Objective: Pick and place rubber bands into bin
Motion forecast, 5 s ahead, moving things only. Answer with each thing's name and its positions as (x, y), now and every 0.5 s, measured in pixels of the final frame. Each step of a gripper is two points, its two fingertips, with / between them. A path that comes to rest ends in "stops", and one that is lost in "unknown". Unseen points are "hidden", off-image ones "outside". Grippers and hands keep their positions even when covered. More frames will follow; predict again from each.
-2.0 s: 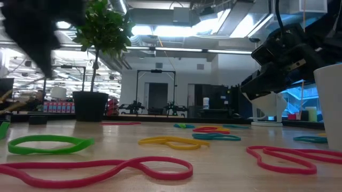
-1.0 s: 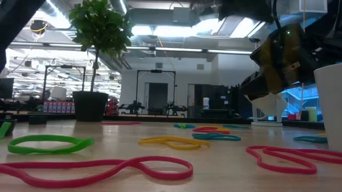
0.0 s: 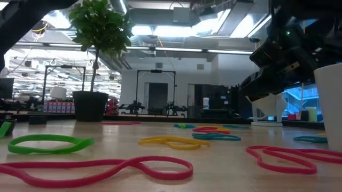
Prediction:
red rubber band: (211, 130) (211, 130) (211, 130) (211, 130) (211, 130) (211, 130) (211, 130) (211, 130) (217, 100) hidden hidden
robot's left gripper: outside outside (284, 65)/(290, 59) (189, 76)/(189, 76) (129, 65)/(129, 65) (122, 59)/(122, 59) (121, 61)/(121, 61) (120, 61)/(120, 61) (121, 61)/(120, 61) (121, 59)/(121, 59) (122, 58)/(122, 58)
robot's right gripper: (239, 93)/(238, 93) (241, 97)/(240, 97) (242, 98)/(242, 99) (244, 101)/(244, 101) (220, 94)/(220, 95) (199, 112)/(198, 111) (198, 129)/(193, 127) (201, 132)/(201, 132) (219, 87)/(219, 87) (294, 15)/(294, 15) outside

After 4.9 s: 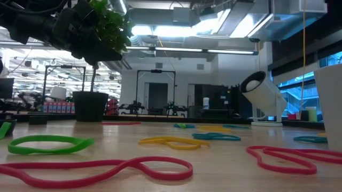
yellow rubber band: (332, 135) (332, 135) (332, 135) (332, 135) (332, 135) (332, 135) (332, 135) (326, 131) (300, 100) (308, 50) hidden
robot's right gripper: outside outside outside outside (321, 72)/(322, 74) outside (332, 132)/outside (336, 143)/(339, 143) (287, 97)/(287, 97) (304, 16)/(304, 16) outside

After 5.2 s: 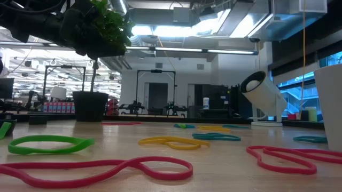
black bottle cap: (38, 120) (38, 120) (38, 120) (38, 120) (38, 120) (38, 120) (38, 120) (39, 120) (47, 119) (79, 108) (156, 71)
robot's left gripper: (125, 53)/(125, 53) (125, 53)/(125, 53) (125, 53)/(125, 53) (125, 55)/(125, 55) (126, 57)/(126, 57) (97, 84)/(98, 84) (48, 98)/(52, 99) (42, 108)/(47, 110) (38, 123)/(41, 125) (80, 112)/(80, 112) (161, 70)/(161, 70)
robot's right gripper: outside outside outside (324, 66)/(319, 69) (258, 55)/(257, 55) (256, 72)/(256, 73) (260, 82)/(260, 83) stops

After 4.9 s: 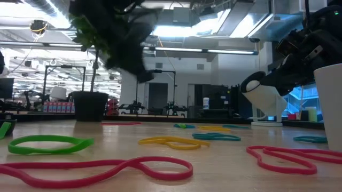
black bottle cap: (145, 77) (203, 50) (293, 28) hidden hidden hidden hidden hidden hidden hidden hidden
robot's left gripper: (148, 80)/(149, 80) (208, 52)/(208, 52) (300, 31)/(300, 30) outside outside (271, 76)/(275, 73) (154, 67)/(154, 67) (120, 57)/(120, 57) (122, 53)/(122, 53) (122, 54)/(122, 54) (120, 59)/(120, 59)
robot's right gripper: (260, 81)/(259, 82) (259, 81)/(258, 81) (256, 75)/(256, 75) (256, 73)/(256, 74) (256, 74)/(256, 75) (257, 76)/(257, 77) (258, 80)/(258, 80) (243, 65)/(242, 68) (203, 79)/(206, 82) (178, 112)/(183, 113) (180, 127)/(185, 127)

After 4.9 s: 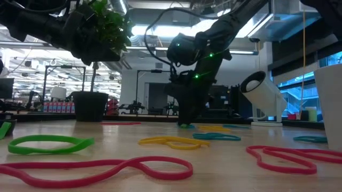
green rubber band: (184, 126) (185, 125) (185, 124) (185, 124) (185, 125) (185, 123) (183, 113) (182, 112) (181, 113) stops
blue rubber band: (185, 126) (184, 126) (184, 126) (184, 126) (184, 126) (184, 124) (182, 117) (180, 116) (178, 117) (177, 118) (176, 119)
robot's right gripper: (180, 126)/(185, 126) (182, 126)/(182, 126) (186, 99)/(186, 99) (181, 115)/(184, 116) (180, 126)/(183, 125) (182, 126)/(182, 126) (180, 109)/(181, 109) (180, 110)/(180, 110) (177, 108)/(177, 108) stops

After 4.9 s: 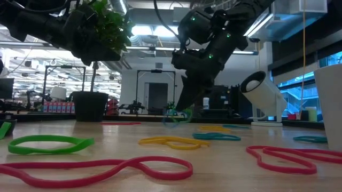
green rubber band: (180, 115) (179, 113) (177, 125) (178, 120) (178, 112) (173, 117) (168, 125) (181, 123) (193, 121) hidden hidden
blue rubber band: (176, 118) (175, 119) (174, 128) (177, 122) (182, 114) (178, 118) (172, 129) (166, 129) (161, 129) stops
robot's right gripper: (177, 110)/(177, 110) (175, 109)/(176, 109) (178, 130)/(179, 130) (177, 126)/(177, 126) (185, 97)/(185, 97) (175, 130)/(175, 130) (166, 131)/(169, 132) (164, 128)/(164, 128) (180, 126)/(181, 126) (250, 71)/(250, 71) outside

